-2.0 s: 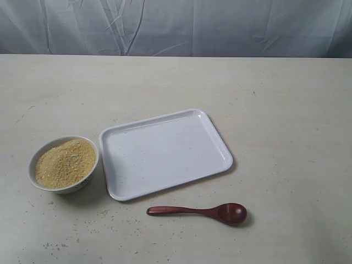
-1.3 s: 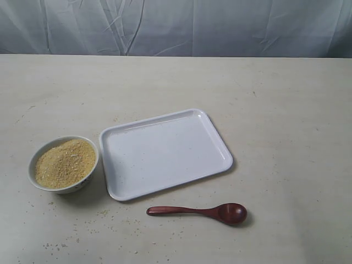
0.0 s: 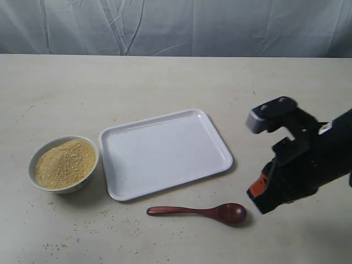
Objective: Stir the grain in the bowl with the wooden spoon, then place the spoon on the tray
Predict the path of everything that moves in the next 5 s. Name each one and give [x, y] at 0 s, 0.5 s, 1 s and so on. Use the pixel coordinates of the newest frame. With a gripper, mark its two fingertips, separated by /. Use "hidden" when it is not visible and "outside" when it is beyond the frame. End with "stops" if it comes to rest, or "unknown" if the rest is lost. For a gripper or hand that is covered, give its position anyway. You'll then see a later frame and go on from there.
dark red wooden spoon: [201, 213] [201, 213] [201, 213] [202, 214] [148, 176] [70, 124] [77, 138] [81, 148] [82, 152] stops
robot's right gripper: [254, 191]/[254, 191] [180, 206]/[187, 187] [173, 223]/[178, 200] [173, 216]/[176, 204] [133, 150]/[139, 145] [76, 101]/[84, 103] [84, 113]/[92, 115] [86, 123]/[94, 126] [72, 119]/[100, 128] [90, 110]/[94, 110] [100, 115]/[101, 115]

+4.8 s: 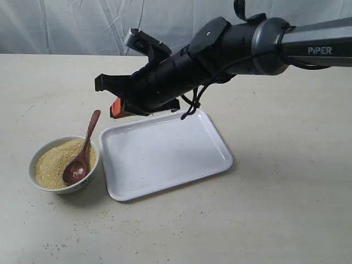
dark red wooden spoon: [82, 152] [82, 152] [82, 152] [80, 151] [69, 143] [59, 135] [46, 129] [35, 131] [33, 135] [48, 102] [69, 130]
robot's right gripper: [113, 112]/[113, 112] [95, 119]/[111, 127] [92, 119]/[108, 125] [85, 125]/[96, 129] [84, 115]/[88, 116] [35, 94]/[39, 92] [21, 127]/[24, 123] outside/[3, 106] [15, 134]/[19, 130] [20, 83]/[25, 81] [45, 115]/[49, 113]

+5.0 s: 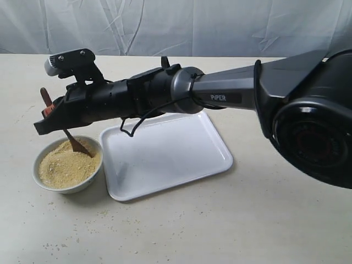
dark red wooden spoon: [69, 130] [51, 116] [55, 140] [72, 117] [50, 120] [85, 97] [201, 136] [187, 152] [181, 156] [176, 161] [174, 162]
robot's right gripper: [45, 115]/[49, 113] [23, 94]/[28, 92] [30, 122]/[35, 119] [48, 94]/[53, 92] [27, 107]/[32, 105] [42, 75]/[46, 72] [168, 136]/[170, 132] [160, 159]/[160, 155] [161, 160]/[162, 156] [147, 175]/[147, 171] [154, 173]/[155, 151]

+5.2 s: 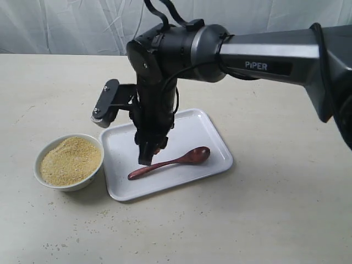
robot's right gripper: [150, 154]/[154, 134] [159, 130]/[159, 130] [277, 103]/[278, 103] outside outside outside outside outside stops

